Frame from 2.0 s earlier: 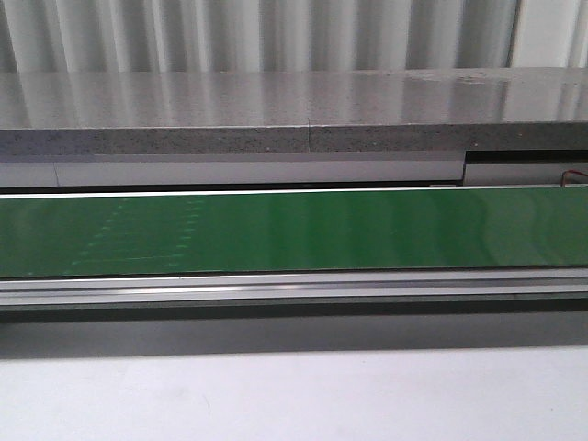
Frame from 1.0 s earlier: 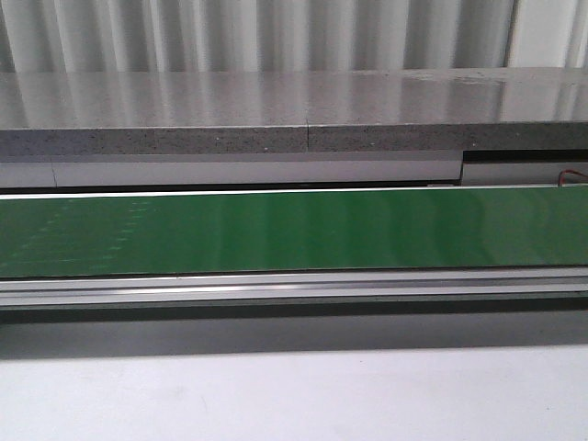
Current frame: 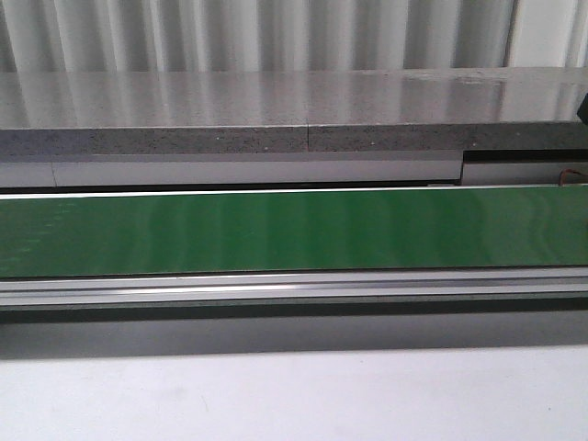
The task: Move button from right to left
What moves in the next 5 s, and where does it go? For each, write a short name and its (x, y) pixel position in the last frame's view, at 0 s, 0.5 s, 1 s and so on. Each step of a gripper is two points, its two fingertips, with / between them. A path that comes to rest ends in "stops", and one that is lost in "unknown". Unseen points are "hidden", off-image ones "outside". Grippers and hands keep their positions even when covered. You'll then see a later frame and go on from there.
yellow push button with blue base: hidden (586, 207) (571, 208) (554, 208) (527, 209) (496, 209) (465, 210) (433, 211) (401, 212) (344, 213) (291, 215)

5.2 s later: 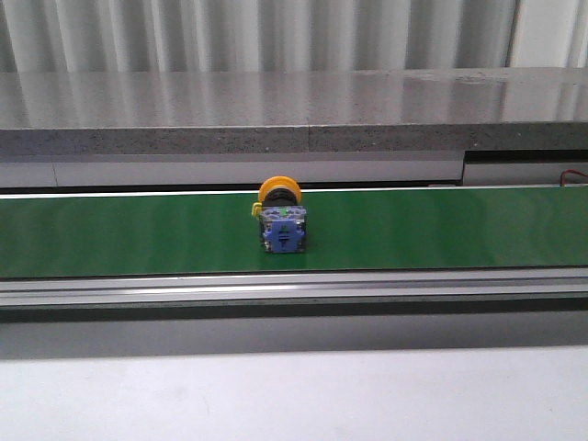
yellow push button with blue base: (280, 215) (246, 216) (217, 216) (185, 217) (162, 218) (152, 209) hidden hidden hidden hidden hidden
robot's left gripper: outside outside/(6, 100) (125, 180)/(206, 172) (153, 224)/(229, 230) (143, 253)/(214, 262) (144, 243)/(182, 248) outside outside outside outside outside

